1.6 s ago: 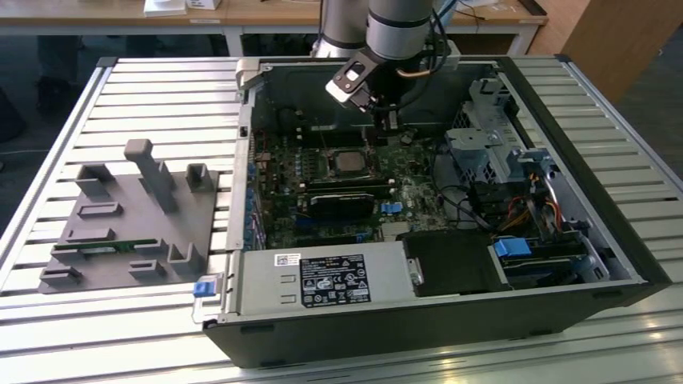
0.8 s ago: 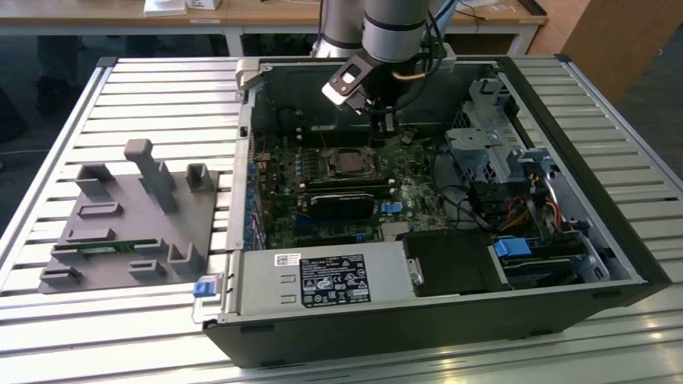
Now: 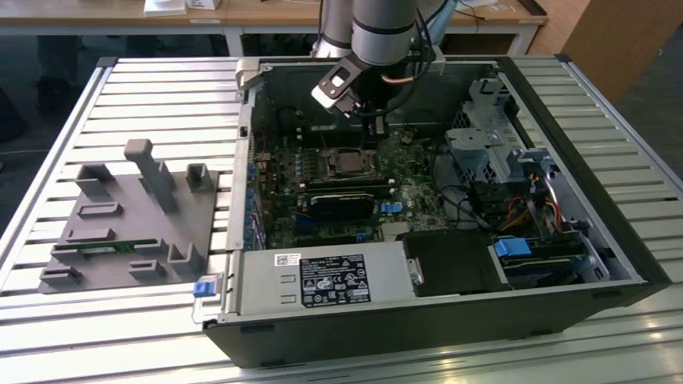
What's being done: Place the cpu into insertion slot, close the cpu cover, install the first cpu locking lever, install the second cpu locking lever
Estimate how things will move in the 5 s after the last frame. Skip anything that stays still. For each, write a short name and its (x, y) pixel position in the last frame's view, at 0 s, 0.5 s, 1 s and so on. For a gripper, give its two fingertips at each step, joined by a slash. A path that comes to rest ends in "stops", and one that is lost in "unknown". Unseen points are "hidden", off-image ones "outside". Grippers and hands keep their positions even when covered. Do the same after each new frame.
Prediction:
gripper: (369, 153)/(368, 153) (365, 155)/(365, 155) (364, 158)/(364, 158) (364, 158)/(364, 158) (363, 158)/(363, 158) (362, 158)/(362, 158) (361, 159)/(361, 158) (360, 159)/(360, 159) (359, 159)/(359, 159) (356, 160)/(356, 160) (353, 161)/(353, 160)

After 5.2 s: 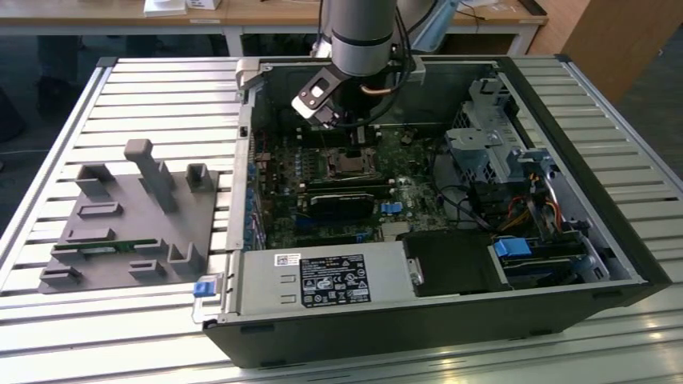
gripper: (353, 161)/(353, 161) (349, 162)/(349, 161) (347, 163)/(347, 163) (347, 163)/(347, 163) (346, 164)/(346, 163) (345, 164)/(345, 164) (345, 164)/(345, 164) (345, 164)/(345, 164) (342, 164)/(342, 164) stops

